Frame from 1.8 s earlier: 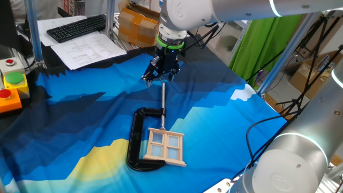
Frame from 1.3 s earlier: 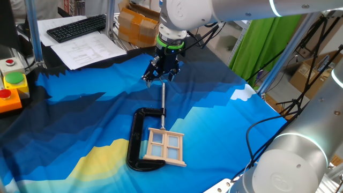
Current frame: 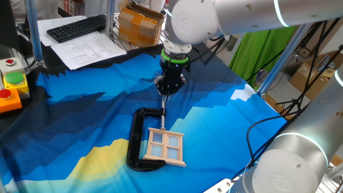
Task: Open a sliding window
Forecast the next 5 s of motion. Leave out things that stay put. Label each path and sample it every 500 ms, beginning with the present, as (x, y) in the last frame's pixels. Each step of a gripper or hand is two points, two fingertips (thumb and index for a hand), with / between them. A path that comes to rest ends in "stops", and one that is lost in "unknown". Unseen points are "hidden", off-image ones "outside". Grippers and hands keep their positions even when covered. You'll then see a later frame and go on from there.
gripper: (162, 100)/(166, 100) (164, 101)/(164, 101) (165, 102)/(165, 102) (164, 100)/(164, 100) (163, 100)/(163, 100) (164, 100)/(164, 100) (167, 108)/(167, 108) (173, 123)/(173, 123) (175, 131)/(175, 131) (174, 134)/(174, 134) (174, 134)/(174, 134)

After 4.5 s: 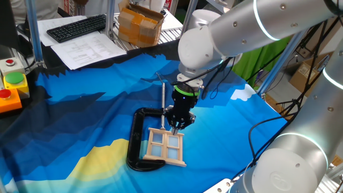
gripper: (174, 134)/(174, 134) (174, 134)/(174, 134) (174, 134)/(174, 134) (174, 134)/(174, 134) (174, 134)/(174, 134) (172, 137)/(172, 137) (171, 139)/(171, 139) (170, 140)/(170, 140) stops

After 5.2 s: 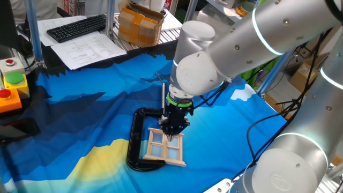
hand on the left: outside outside outside outside outside (55, 153)/(72, 150) (53, 156)/(71, 157) (51, 162)/(69, 169) stops
hand on the right: outside outside outside outside outside (42, 154)/(72, 136) (43, 154)/(62, 139) (44, 154)/(46, 144) stops

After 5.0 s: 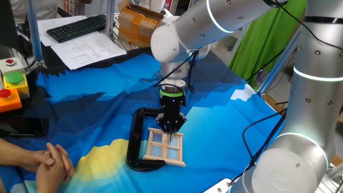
hand on the left: (53, 161)/(69, 169) (53, 161)/(69, 169) (53, 161)/(69, 169) (54, 161)/(69, 169) (54, 161)/(69, 169) (54, 161)/(69, 169) (54, 161)/(69, 169) (54, 161)/(69, 169) (54, 161)/(69, 169) (55, 163)/(80, 165) (59, 167)/(76, 158)
hand on the right: (45, 154)/(48, 143) (45, 154)/(48, 143) (45, 154)/(48, 143) (46, 154)/(48, 143) (46, 154)/(49, 143) (46, 154)/(49, 143) (46, 154)/(49, 143) (46, 154)/(49, 143) (46, 154)/(49, 143) (50, 158)/(62, 144) (70, 162)/(82, 160)
gripper: (169, 141)/(169, 141) (169, 141)/(169, 141) (169, 141)/(169, 141) (169, 141)/(169, 141) (168, 141)/(168, 141) (167, 141)/(167, 141) (167, 141)/(167, 141) (168, 141)/(168, 141) (172, 137)/(172, 137) (184, 128)/(184, 128) (187, 126)/(187, 126)

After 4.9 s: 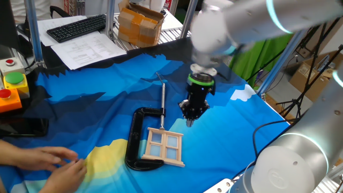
black C-clamp: (145, 132) (145, 132) (145, 132) (145, 132) (145, 132) (144, 128) (130, 110) stops
small wooden sliding window: (163, 147) (163, 147) (163, 147) (163, 147) (165, 143) (163, 139) (150, 117) stops
hand on the left: (59, 169)/(76, 159) (62, 158)/(77, 153) (89, 147)/(104, 141) (121, 136)/(139, 129) (128, 133)/(144, 126) (126, 130)/(141, 122) (114, 115)/(126, 106) (112, 115)/(126, 108) (89, 139)/(101, 135) (61, 168)/(70, 169) (54, 175)/(61, 175)
hand on the right: (70, 162)/(83, 159) (70, 162)/(79, 161) (74, 159)/(81, 161) (78, 154)/(85, 159) (93, 158)/(112, 161) (135, 174)/(157, 181) (144, 177)/(167, 187) (146, 178)/(169, 189) (115, 179)/(132, 185) (76, 180)/(86, 180) (68, 180)/(76, 179)
gripper: (188, 126)/(188, 126) (182, 130)/(182, 130) (179, 132)/(179, 132) (179, 132)/(179, 132) (179, 132)/(179, 132) (179, 132)/(179, 132) (179, 133)/(179, 133) (178, 133)/(178, 133) (178, 134)/(178, 134) (180, 132)/(180, 132) (180, 132)/(180, 132)

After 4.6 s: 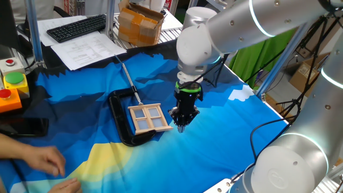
hand on the left: (56, 174)/(64, 175) (54, 175)/(61, 175) (52, 175)/(58, 175) stops
gripper: (180, 132)/(180, 132) (180, 132)/(180, 132) (180, 131)/(180, 131) (179, 129)/(179, 129) (168, 113)/(168, 113) (163, 109)/(163, 109) (161, 109)/(161, 109) (159, 112)/(159, 112) (158, 115)/(158, 115) stops

